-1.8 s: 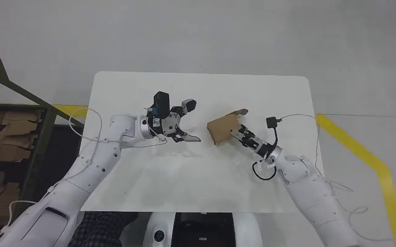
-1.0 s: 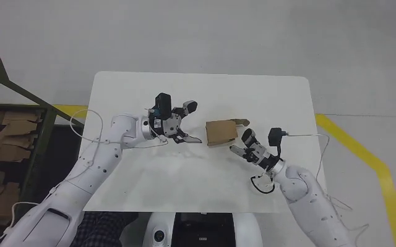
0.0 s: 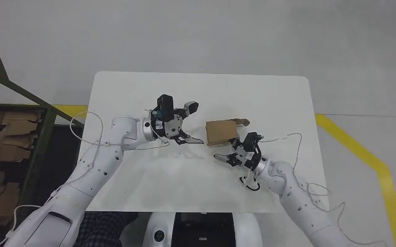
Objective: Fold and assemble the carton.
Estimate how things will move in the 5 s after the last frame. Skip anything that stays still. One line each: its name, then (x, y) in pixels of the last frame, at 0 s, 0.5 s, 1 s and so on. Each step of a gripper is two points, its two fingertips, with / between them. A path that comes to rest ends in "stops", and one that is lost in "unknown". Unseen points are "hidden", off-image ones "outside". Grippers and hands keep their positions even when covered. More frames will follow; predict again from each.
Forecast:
brown cardboard carton: (223, 132) (220, 135) (218, 138) (224, 142) (230, 145) (239, 148) (241, 147) (237, 145) stops
robot's left gripper: (198, 104)/(203, 144) (197, 104)/(202, 144) (196, 104)/(202, 144) (196, 104)/(201, 144) (196, 103)/(201, 143) (196, 106)/(201, 145) (211, 120)/(210, 160) (220, 122)/(216, 163) (222, 124)/(217, 163) (225, 130)/(222, 156) (223, 128)/(220, 157)
robot's right gripper: (214, 157)/(228, 134) (207, 155)/(216, 138) (203, 151)/(208, 142) (207, 145)/(207, 145) (216, 142)/(216, 141) (236, 143)/(235, 143) (236, 137)/(236, 137) (228, 137)/(228, 137) (226, 137)/(225, 137) (226, 136)/(226, 136) (230, 132)/(227, 139)

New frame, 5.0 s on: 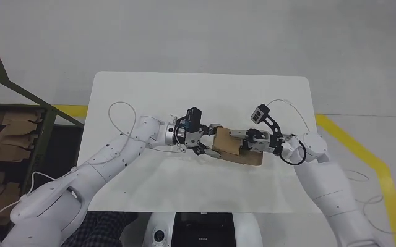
brown cardboard carton: (235, 147) (238, 146) (236, 148) (233, 149) (232, 150) (231, 150) (231, 146) (226, 141) (228, 139) stops
robot's left gripper: (223, 128)/(220, 157) (220, 124)/(217, 158) (223, 124)/(217, 163) (223, 123)/(218, 162) (223, 125)/(219, 163) (226, 130)/(223, 157) (223, 127)/(221, 153) (218, 120)/(216, 147) (220, 120)/(218, 147) (223, 121)/(221, 146) (224, 121)/(223, 145)
robot's right gripper: (230, 132)/(227, 139) (229, 136)/(228, 137) (223, 136)/(223, 136) (219, 140)/(219, 140) (218, 141)/(218, 142) (218, 139)/(218, 139) (224, 133)/(223, 138) (235, 129)/(233, 133) (224, 133)/(224, 133) (215, 129)/(215, 129) (211, 131)/(211, 131)

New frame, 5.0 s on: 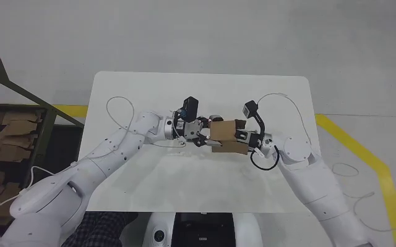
brown cardboard carton: (229, 136) (233, 132) (233, 134) (234, 135) (235, 136) (238, 137) (239, 135) (238, 133) (236, 131) stops
robot's left gripper: (224, 121)/(223, 145) (223, 120)/(222, 144) (223, 121)/(221, 145) (223, 124)/(222, 148) (223, 121)/(221, 150) (224, 124)/(223, 146) (221, 115)/(218, 153) (219, 110)/(219, 147) (221, 110)/(224, 147) (225, 115)/(228, 140) (226, 117)/(228, 138)
robot's right gripper: (211, 131)/(211, 131) (221, 125)/(221, 126) (235, 119)/(235, 119) (228, 128)/(228, 128) (230, 125)/(230, 125) (227, 131)/(227, 131) (227, 129)/(227, 129) (226, 122)/(226, 123) (224, 119)/(224, 119) (223, 120)/(223, 120) (227, 118)/(227, 118)

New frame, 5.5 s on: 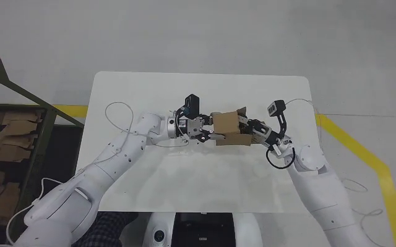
robot's right gripper: (234, 117)/(234, 117) (257, 114)/(257, 114) (242, 136)/(242, 136) (238, 128)/(238, 128) (257, 108)/(257, 108) (238, 121)/(238, 121) (261, 112)/(261, 112) (261, 124)/(261, 124) (248, 125)/(248, 125) (249, 126)/(249, 126) (247, 130)/(247, 131)

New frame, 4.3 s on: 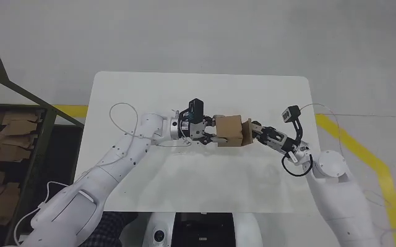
robot's right gripper: (247, 125)/(247, 125) (248, 129)/(248, 129) (245, 132)/(245, 134) (245, 132)/(245, 132) (246, 129)/(246, 131) (246, 130)/(246, 132) (244, 129)/(244, 131) (242, 129)/(243, 130) (239, 129)/(239, 131) (244, 127)/(244, 129) (246, 128)/(246, 129)

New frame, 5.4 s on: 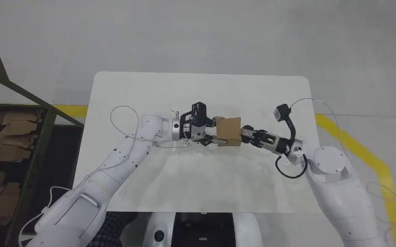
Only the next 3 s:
brown cardboard carton: (229, 132) (222, 130) (215, 133) stops
robot's left gripper: (226, 120)/(227, 142) (217, 120)/(220, 140) (208, 118)/(213, 146) (205, 114)/(209, 147) (172, 88)/(187, 115) (143, 72)/(164, 92) (136, 74)/(158, 90)
robot's right gripper: (239, 131)/(239, 131) (253, 124)/(253, 124) (247, 125)/(247, 125) (254, 113)/(254, 113) (285, 93)/(285, 93) (305, 88)/(306, 88) (295, 88)/(317, 86)

